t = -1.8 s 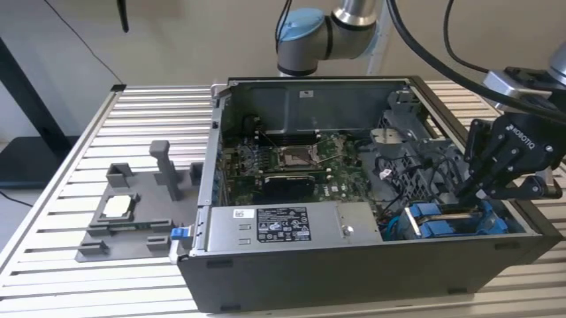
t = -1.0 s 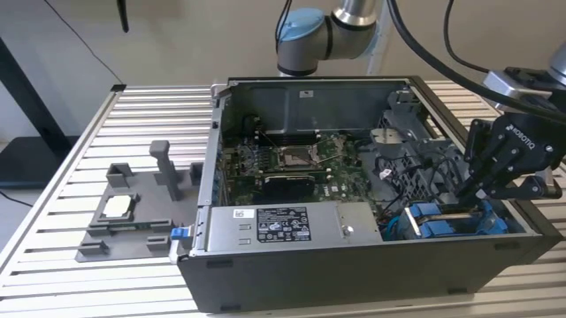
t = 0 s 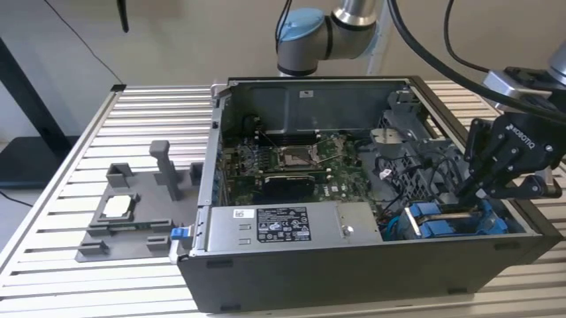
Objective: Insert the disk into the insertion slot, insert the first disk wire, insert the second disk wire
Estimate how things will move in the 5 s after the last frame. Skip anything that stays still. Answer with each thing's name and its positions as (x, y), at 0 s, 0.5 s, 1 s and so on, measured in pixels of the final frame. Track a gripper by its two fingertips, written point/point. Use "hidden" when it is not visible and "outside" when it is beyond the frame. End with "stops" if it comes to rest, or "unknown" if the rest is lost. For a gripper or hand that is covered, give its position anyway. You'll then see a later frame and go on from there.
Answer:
gripper: (460, 196)/(464, 202) (460, 196)/(463, 201) (460, 196)/(463, 201) (458, 198)/(462, 204) (457, 200)/(461, 205) (457, 200)/(461, 205) (456, 198)/(462, 206) (462, 189)/(469, 198) (468, 181)/(475, 190) (470, 176)/(477, 186) (467, 175)/(474, 185)

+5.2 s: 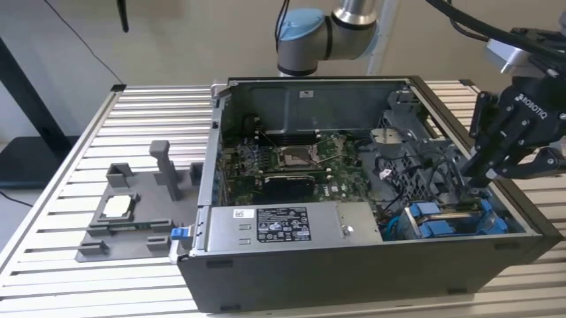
gripper: (467, 175)/(473, 185) (465, 174)/(472, 183) (461, 172)/(467, 182) (455, 170)/(461, 179) (449, 168)/(455, 178) (446, 166)/(453, 175) (443, 164)/(449, 173) (437, 163)/(443, 172) (430, 160)/(436, 170) (425, 156)/(431, 165) (424, 155)/(430, 164)

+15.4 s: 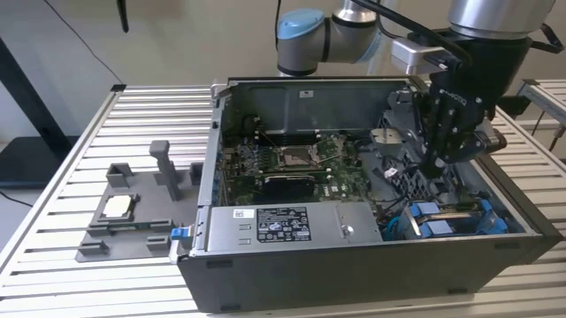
black cable with white label: (402, 176) (405, 177) (407, 179) (409, 180) stops
gripper: (427, 172)/(429, 175) (431, 178)/(434, 180) (435, 182)/(438, 185) (440, 185)/(442, 188) (440, 183)/(443, 186) (439, 181)/(442, 185) (439, 183)/(442, 186) (440, 185)/(442, 188) (441, 187)/(444, 190) (444, 188)/(447, 191) (447, 190)/(449, 193)

